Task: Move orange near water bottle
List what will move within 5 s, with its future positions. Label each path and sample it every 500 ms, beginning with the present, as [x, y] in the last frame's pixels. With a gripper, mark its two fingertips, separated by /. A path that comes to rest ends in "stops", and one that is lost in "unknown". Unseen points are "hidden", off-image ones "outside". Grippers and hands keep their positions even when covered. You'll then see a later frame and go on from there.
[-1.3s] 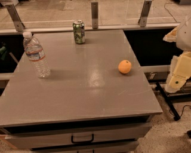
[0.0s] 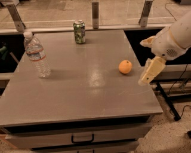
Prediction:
orange: [125, 67] [125, 67] [125, 67] [125, 67] [123, 68] [124, 64] [124, 63] [105, 62] [82, 59] [67, 58] [56, 60]
robot gripper: [141, 43]/[141, 84] [135, 48]/[134, 83] [129, 52]/[127, 83] [123, 58]/[121, 80] [119, 62]/[118, 74] [120, 58]/[119, 70] [119, 58]/[118, 69] [100, 56]/[99, 69] [77, 53]/[76, 67] [62, 51]/[61, 66] [51, 53]/[49, 67]

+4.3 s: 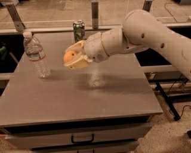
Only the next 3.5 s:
orange: [70, 58] [59, 59] [56, 63] [56, 66] [56, 70] stops
robot gripper: [65, 51]/[64, 65] [55, 52]/[53, 67] [52, 52]/[49, 72] [54, 51]/[49, 79] [56, 49]/[49, 87] [77, 39]/[69, 78] [97, 29]/[89, 68] [111, 22]/[102, 62]

